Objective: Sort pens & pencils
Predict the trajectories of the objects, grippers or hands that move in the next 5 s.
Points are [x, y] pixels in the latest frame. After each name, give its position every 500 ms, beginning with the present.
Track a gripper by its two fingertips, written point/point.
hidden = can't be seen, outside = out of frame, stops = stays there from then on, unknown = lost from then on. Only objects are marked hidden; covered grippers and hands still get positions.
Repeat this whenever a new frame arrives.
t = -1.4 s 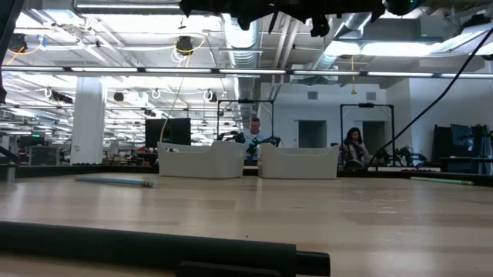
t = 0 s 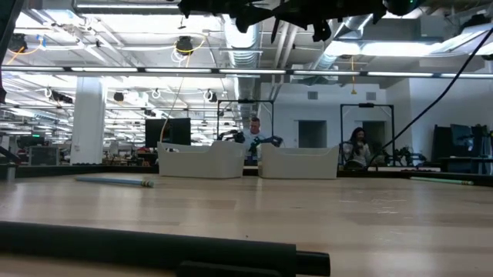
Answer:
black pen: [277, 19] [277, 18] [276, 18] [276, 17] [277, 19] [277, 20] [272, 21] [268, 22] [264, 23] [247, 33] [235, 54]
robot's left gripper: [274, 12]/outside outside [282, 3]/outside [285, 9]/[286, 2] [285, 8]/[285, 7] [285, 7]/[285, 6] [285, 8]/[285, 6] [284, 9]/[284, 8] [271, 14]/[271, 13] [250, 27]/[251, 25] [240, 50]/[240, 48]
robot's right gripper: [274, 12]/[275, 15] [273, 10]/[274, 13] [272, 8]/[273, 11] [272, 9]/[273, 12] [272, 10]/[273, 13] [271, 9]/[273, 14] [271, 9]/[273, 14] [270, 7]/[274, 18] [273, 33]/[281, 46] [275, 42]/[283, 55] [279, 53]/[288, 64]

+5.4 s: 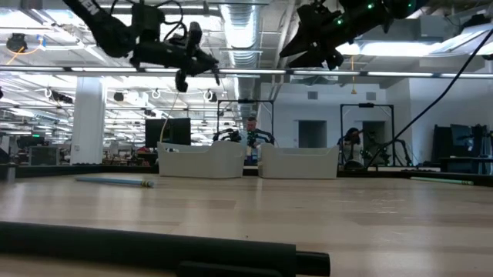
black pen: [215, 70] [210, 86] [205, 103] [200, 119] [195, 126] [192, 133] [195, 138] [209, 142] [209, 142] [210, 144] hidden
white plastic bin: [201, 160] [201, 160] [201, 160] [201, 160] [201, 160] [201, 160] [204, 160] [216, 160] stops
robot's left gripper: [218, 65]/[219, 64] [205, 101]/[206, 100] [199, 113]/[200, 111] [197, 117]/[198, 115] [194, 123]/[196, 121] [189, 132]/[191, 130] [203, 138]/[205, 136] [216, 146]/[218, 144] [216, 144]/[217, 142] [215, 143]/[219, 137] [223, 127]/[226, 120]

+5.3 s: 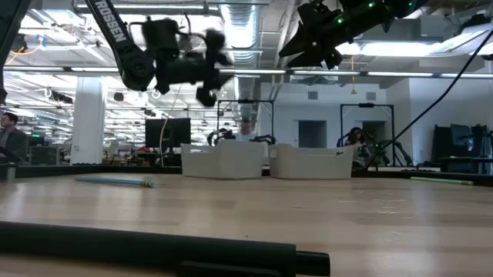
robot's left gripper: [237, 70]/[238, 63] [238, 46]/[236, 38] [227, 13]/[223, 4] [201, 28]/[201, 21] [189, 29]/[189, 22] [179, 56]/[179, 51] [165, 73]/[164, 68] [147, 89]/[148, 79] [143, 104]/[136, 102] [116, 128]/[98, 128] [109, 140]/[89, 139]
robot's right gripper: [280, 55]/[289, 65] [280, 54]/[288, 64] [277, 44]/[285, 55] [274, 33]/[283, 46] [271, 26]/[279, 41] [268, 19]/[275, 35] stops

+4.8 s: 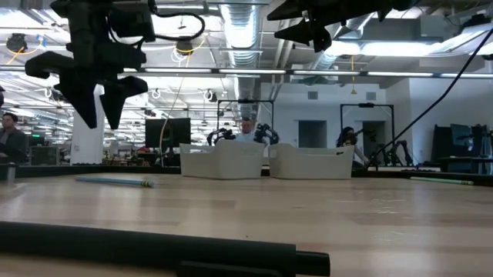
blue pencil: [114, 182] [114, 182] [114, 182] [114, 182] [114, 182] [117, 181] [131, 176] [147, 165] [169, 133] [195, 84] [220, 50]
robot's left gripper: [113, 129]/[94, 127] [106, 157]/[85, 157] [106, 174]/[84, 174] [98, 186]/[75, 186] [96, 186]/[84, 187] [93, 187]/[91, 187] [93, 186]/[93, 186] [129, 167]/[129, 167] [148, 136]/[148, 136] [180, 85]/[180, 85] [210, 59]/[210, 59]
robot's right gripper: [268, 19]/[275, 35] [269, 19]/[275, 36] [269, 23]/[276, 39] [269, 24]/[276, 40] [269, 24]/[276, 41] [269, 25]/[276, 41] [269, 25]/[276, 41] [269, 25]/[276, 41] [271, 29]/[279, 46] [278, 48]/[288, 66] [274, 27]/[280, 51]

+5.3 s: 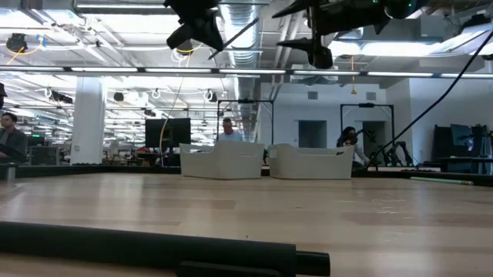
blue pencil: [233, 38] [244, 34] [254, 30] [260, 24] [257, 29] [255, 29] [253, 27] [250, 25] [248, 24] [250, 31] [282, 77]
robot's left gripper: [222, 50]/[222, 50] [234, 43]/[234, 43] [247, 41]/[247, 42] [251, 34]/[251, 34] [246, 42]/[246, 42] [246, 41]/[246, 41] [248, 38]/[246, 41] [247, 39]/[244, 45] [238, 40]/[234, 47] [213, 33]/[210, 39] [197, 31]/[196, 36]
robot's right gripper: [273, 17]/[277, 43] [271, 0]/[272, 29] outside/[271, 29] [255, 14]/[258, 42] [253, 8]/[254, 34] [254, 19]/[254, 27] [254, 22]/[254, 27] [254, 19]/[254, 24] [254, 20]/[254, 25] [254, 25]/[255, 30] [282, 88]/[284, 92]

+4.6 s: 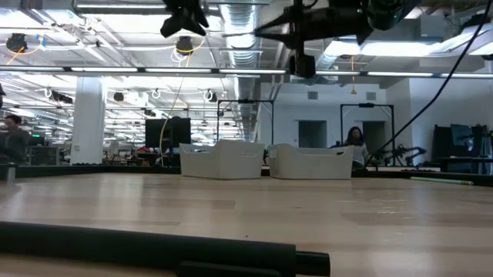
blue pencil: [250, 33] [290, 88] [305, 114] [307, 124] [312, 145] hidden hidden hidden hidden hidden hidden
robot's left gripper: [207, 29]/[205, 36] [197, 34]/[196, 39] [201, 41]/[200, 45] [204, 49]/[203, 53] [205, 50]/[204, 54] [205, 50]/[204, 54] [205, 50]/[204, 54] [205, 50]/[204, 54] [206, 51]/[205, 55] [209, 51]/[206, 52] [202, 39]/[196, 38]
robot's right gripper: [256, 32]/[257, 37] [289, 96]/[291, 99] [318, 114]/[320, 116] [323, 116]/[324, 117] [320, 149]/[320, 149] [320, 159]/[320, 159] [321, 159]/[321, 158] [310, 138]/[313, 138] [283, 92]/[287, 94] [268, 56]/[272, 62] [279, 19]/[281, 30]

